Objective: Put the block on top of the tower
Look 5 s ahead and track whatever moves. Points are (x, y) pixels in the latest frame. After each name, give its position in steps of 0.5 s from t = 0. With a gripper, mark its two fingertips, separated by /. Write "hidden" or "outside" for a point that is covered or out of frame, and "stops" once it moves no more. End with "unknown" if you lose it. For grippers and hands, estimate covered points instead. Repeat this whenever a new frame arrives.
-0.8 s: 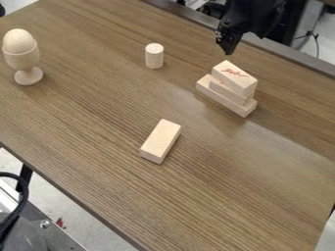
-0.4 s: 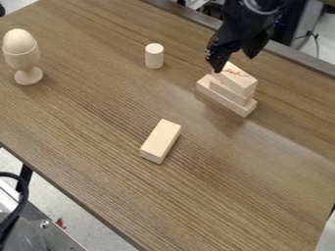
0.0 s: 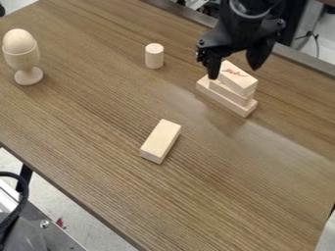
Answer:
plain rectangular wooden block: (161, 141) (161, 141) (161, 141) (161, 141) (161, 141) (161, 141) (161, 141) (163, 141) (172, 138) (211, 115) (230, 98)
black robot gripper: (213, 79)/(254, 70) (190, 100)/(233, 102) (167, 121)/(211, 134) (144, 119)/(192, 126) (139, 119)/(186, 124) (140, 126)/(186, 131) (143, 133)/(187, 139) (146, 141)/(187, 148) (159, 141)/(187, 145) (195, 119)/(227, 118) (214, 105)/(242, 99)

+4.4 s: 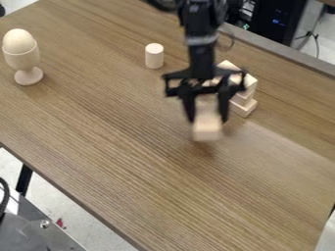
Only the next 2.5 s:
plain rectangular wooden block: (207, 118) (226, 102) (245, 85) (265, 69) (260, 67) (249, 68)
black robot gripper: (192, 122)/(224, 122) (210, 108)/(239, 103) (229, 93)/(254, 84) (248, 78)/(269, 65) (244, 76)/(264, 62) (234, 76)/(255, 62)

